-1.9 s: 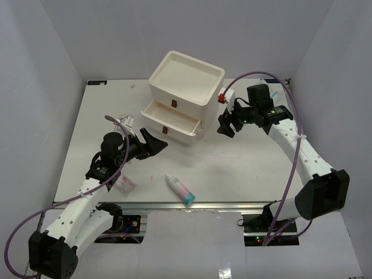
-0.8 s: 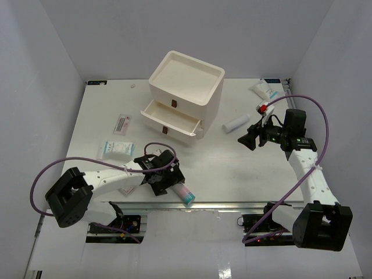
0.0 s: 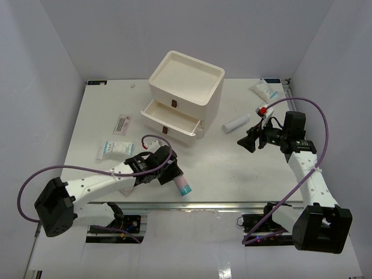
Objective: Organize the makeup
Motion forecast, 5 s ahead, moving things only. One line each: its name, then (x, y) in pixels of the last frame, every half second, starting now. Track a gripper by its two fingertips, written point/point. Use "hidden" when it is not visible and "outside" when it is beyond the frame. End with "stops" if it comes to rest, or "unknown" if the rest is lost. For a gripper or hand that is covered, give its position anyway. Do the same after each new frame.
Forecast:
pink and teal bottle: (180, 180) (175, 139) (177, 119) (181, 117) (181, 118) (178, 120) (176, 122) stops
white bottle: (236, 123) (236, 123) (236, 123) (236, 123) (236, 123) (236, 123) (237, 125) (240, 127) (221, 127) (186, 120) hidden
robot's left gripper: (173, 177)/(182, 172) (163, 129)/(170, 121) (167, 121)/(174, 109) (164, 117)/(173, 101) (144, 132)/(159, 131) (134, 136)/(152, 136) (133, 136)/(151, 136) (132, 136)/(150, 136) stops
robot's right gripper: (238, 141)/(247, 132) (238, 141)/(248, 131) (238, 141)/(248, 131) (238, 141)/(248, 131) (235, 136)/(246, 133) (233, 113)/(248, 118) (234, 119)/(248, 125) (236, 123)/(244, 126) (238, 127)/(246, 127) (191, 134)/(193, 123) (174, 119)/(176, 110)

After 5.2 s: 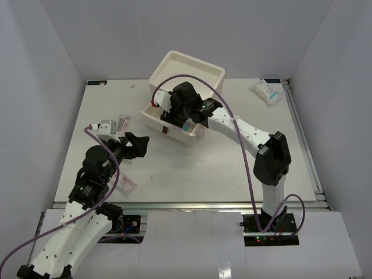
white drawer with brown tab: (171, 120) (171, 120) (171, 120) (171, 120) (178, 114) (180, 111) stops
white drawer with brown tab: hidden hidden hidden hidden (180, 121) (180, 121) (180, 121) (180, 121) (178, 125) (172, 134) (172, 134)
robot's left gripper: (130, 136)/(148, 136) (134, 137)/(151, 138) (154, 147)/(162, 146) (164, 145)/(168, 144) (173, 121)/(178, 120) (173, 120)/(183, 117) (169, 129)/(181, 129) (173, 125)/(180, 125) (176, 127)/(176, 127) (165, 145)/(168, 144) (161, 140)/(172, 140)
robot's right gripper: (173, 120)/(177, 106) (173, 112)/(176, 97) (184, 106)/(187, 94) (184, 101)/(185, 97) (184, 102)/(185, 98) (184, 101)/(185, 98) (184, 101)/(186, 98) (184, 101)/(185, 98) (184, 101)/(185, 98) (184, 102)/(186, 98) (187, 106)/(190, 98)

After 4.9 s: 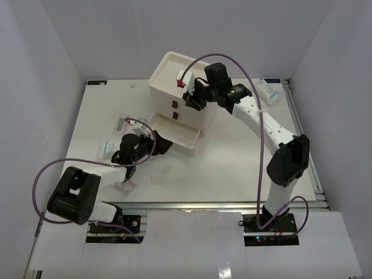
pink makeup packet: (123, 183) (123, 183) (123, 183) (123, 183) (123, 183) (126, 181) (130, 180) (134, 176) (149, 143) (163, 126) (167, 130)
robot's left gripper: (162, 143)/(172, 142) (155, 137)/(168, 139) (149, 136)/(163, 135) (127, 173)/(141, 158) (120, 192)/(133, 177) (122, 191)/(136, 177) (125, 191)/(135, 179) (135, 185)/(144, 172) (152, 149)/(161, 136) (164, 133)/(172, 121) (163, 133)/(174, 118)
robot's right gripper: (185, 105)/(188, 98) (209, 98)/(214, 88) (236, 116)/(243, 107) (229, 141)/(237, 129) (231, 141)/(238, 129) (231, 142)/(238, 130) stops

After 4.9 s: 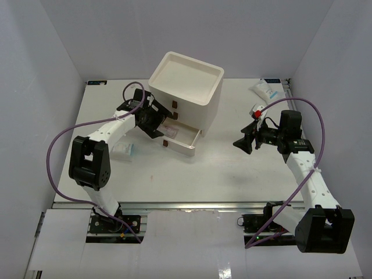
pale pink eyelash pack: hidden hidden (122, 124) (122, 124) (122, 124) (124, 122) (133, 109) (152, 117) (167, 123) (175, 129) (180, 136)
robot's left gripper: (163, 134)/(174, 119) (144, 119)/(161, 112) (114, 111)/(132, 110) (114, 121)/(131, 120) (116, 125)/(132, 124) (118, 124)/(131, 123) (125, 105)/(136, 100) (153, 129)/(157, 118) (167, 130)/(170, 118) (168, 128)/(171, 113) (164, 121)/(165, 121)
robot's right gripper: (233, 142)/(241, 131) (234, 142)/(242, 130) (237, 141)/(246, 129) (237, 141)/(245, 130) (238, 141)/(246, 130) (239, 141)/(247, 129) (239, 141)/(247, 129) (240, 140)/(248, 129) (240, 140)/(249, 129) (240, 140)/(249, 129) (235, 149)/(239, 136)

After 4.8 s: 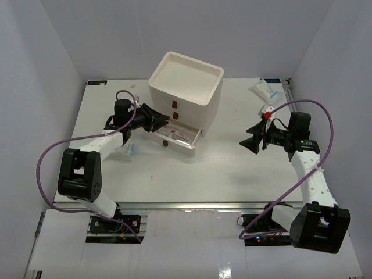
white drawer organizer with tray top: (187, 95) (187, 95) (187, 95) (187, 95) (187, 95) (187, 96) (189, 101) stops
white drawer with brown tab: (180, 111) (180, 111) (180, 111) (180, 111) (180, 111) (181, 113) (185, 118) stops
white drawer with brown tab: (172, 134) (172, 134) (172, 134) (172, 134) (173, 132) (179, 126) (185, 128) stops
robot's left gripper: (168, 122)/(169, 117) (157, 143)/(157, 143) (155, 152)/(155, 151) (157, 150)/(158, 150) (163, 138)/(164, 138) (172, 123)/(173, 122) (163, 123)/(171, 119) (139, 119)/(155, 118) (120, 133)/(140, 132) stops
robot's right gripper: (240, 142)/(247, 131) (210, 151)/(208, 134) (177, 112)/(184, 97) (185, 99)/(186, 97) (184, 100)/(186, 97) (184, 100)/(186, 98) (201, 102)/(203, 100) (239, 100)/(249, 94) (254, 97)/(268, 89) (262, 97)/(271, 88) (266, 96)/(268, 94)

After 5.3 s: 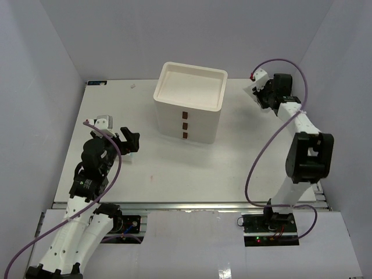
white pouch with blue stripe: (259, 97) (234, 88) (214, 82) (205, 91) (204, 94) stops
white pouch with blue stripe: (117, 150) (117, 150) (117, 150) (117, 150) (117, 150) (117, 150) (117, 147) (117, 140) (121, 123) (142, 94) (171, 69)
robot's left gripper: (118, 134)/(138, 133) (119, 135)/(138, 134) (119, 135)/(138, 134) (120, 135)/(139, 134) (126, 150)/(140, 142) (116, 167)/(122, 152) (117, 153)/(118, 148) (121, 145)/(121, 145) (119, 129)/(119, 129) (139, 88)/(139, 88) (179, 74)/(179, 74)
robot's right gripper: (258, 100)/(261, 99) (233, 91)/(235, 89) (212, 83)/(218, 82) (212, 71)/(220, 69) (215, 102)/(222, 89) (226, 137)/(233, 122) (227, 137)/(233, 121) (228, 137)/(234, 121) (228, 137)/(234, 122) (231, 136)/(237, 121) (234, 135)/(241, 120)

